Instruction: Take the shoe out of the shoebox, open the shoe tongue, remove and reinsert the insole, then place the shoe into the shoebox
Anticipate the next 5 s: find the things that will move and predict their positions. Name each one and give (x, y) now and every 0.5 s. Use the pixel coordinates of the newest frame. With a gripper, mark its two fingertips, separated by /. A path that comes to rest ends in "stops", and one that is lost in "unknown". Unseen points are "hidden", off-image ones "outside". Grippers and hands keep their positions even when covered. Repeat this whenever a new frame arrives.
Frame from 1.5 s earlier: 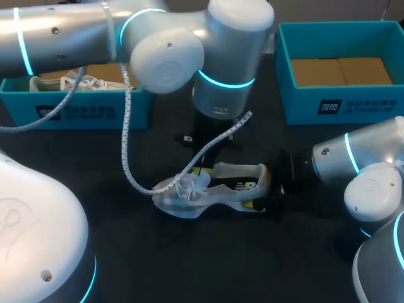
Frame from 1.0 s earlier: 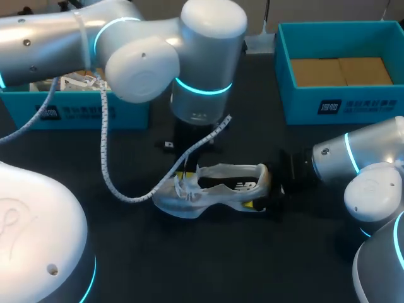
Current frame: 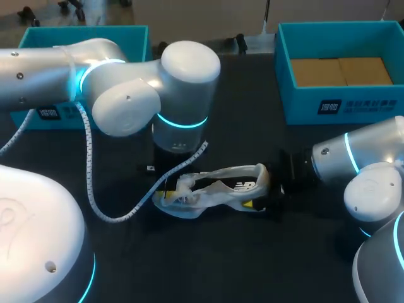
robot's left gripper: (162, 194)/(164, 194) (152, 197)/(163, 196) (144, 193)/(158, 192) (134, 182)/(158, 180) (130, 154)/(167, 154) (146, 127)/(180, 138) (180, 117)/(204, 138) (215, 120)/(222, 140) (231, 142)/(231, 143) (233, 161)/(233, 162) (232, 171)/(232, 171)

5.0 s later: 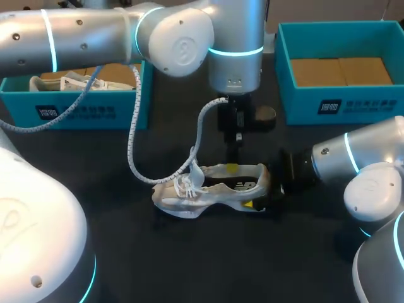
robot's left gripper: (232, 171)/(232, 171) (233, 171)/(233, 171) (233, 171)/(233, 171) (231, 172)/(231, 172) (233, 180)/(233, 180) (233, 189)/(233, 189) (230, 195)/(230, 195) (230, 189)/(228, 201) (230, 187)/(228, 200) (228, 190)/(227, 192) (225, 187)/(225, 188)

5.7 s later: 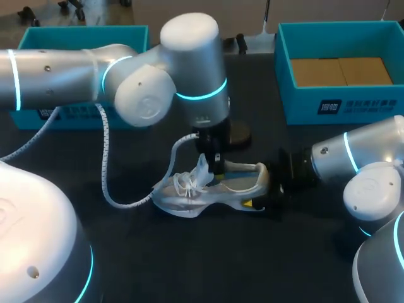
blue and black insole: (215, 182) (215, 178) (217, 175) (219, 173) (220, 172) (220, 174) (221, 175) (223, 174) (225, 173) (234, 161) (248, 136)
robot's left gripper: (220, 176)/(220, 177) (219, 169)/(219, 170) (224, 161)/(224, 162) (233, 161)/(233, 162) (237, 153)/(236, 162) (240, 157)/(238, 169) (240, 162)/(239, 175) (242, 162)/(242, 176) (247, 167)/(247, 168) (255, 151)/(255, 152) (266, 123)/(266, 124)

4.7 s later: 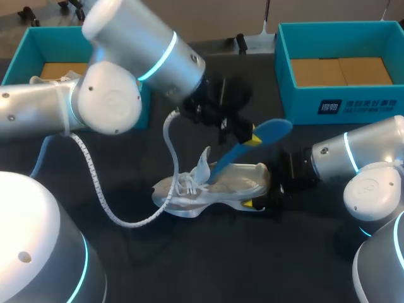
blue and black insole: (239, 153) (255, 125) (268, 99) (276, 87) (281, 82) (284, 71) (279, 74) (268, 88) (258, 101) (248, 112) (241, 121)
robot's left gripper: (259, 140)/(259, 141) (271, 110)/(272, 111) (278, 79)/(278, 80) (288, 71)/(288, 72) (289, 68)/(289, 69) (296, 46)/(296, 46) (302, 30)/(303, 29) (290, 38)/(290, 37) (265, 57)/(265, 56) (244, 74)/(244, 73) (245, 79)/(245, 78)

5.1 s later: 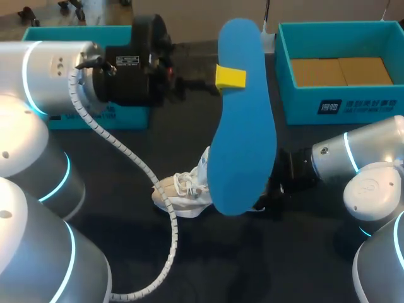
robot's right gripper: (243, 204)/(242, 180) (243, 204)/(242, 180) (243, 206)/(242, 178) (246, 207)/(245, 179) (251, 203)/(250, 175) (256, 195)/(256, 167) (264, 193)/(264, 165) (270, 198)/(270, 168) (272, 189)/(275, 161) (265, 185)/(267, 156) (264, 186)/(264, 157)

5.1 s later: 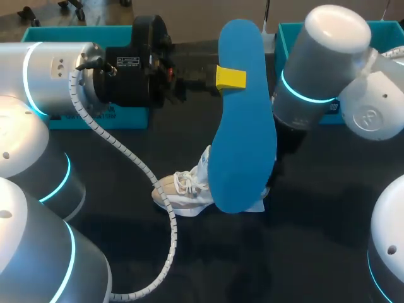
white sneaker: (211, 188) (211, 188) (211, 188) (211, 188) (211, 188) (211, 188) (211, 186) (206, 165) (211, 162) stops
robot's right gripper: (263, 187)/(263, 157) (262, 187)/(261, 157) (252, 181)/(254, 151) (239, 178)/(239, 151) (230, 181)/(230, 161) (232, 177)/(232, 173) (233, 176)/(233, 175) (232, 166)/(233, 165) (233, 170)/(234, 170) stops

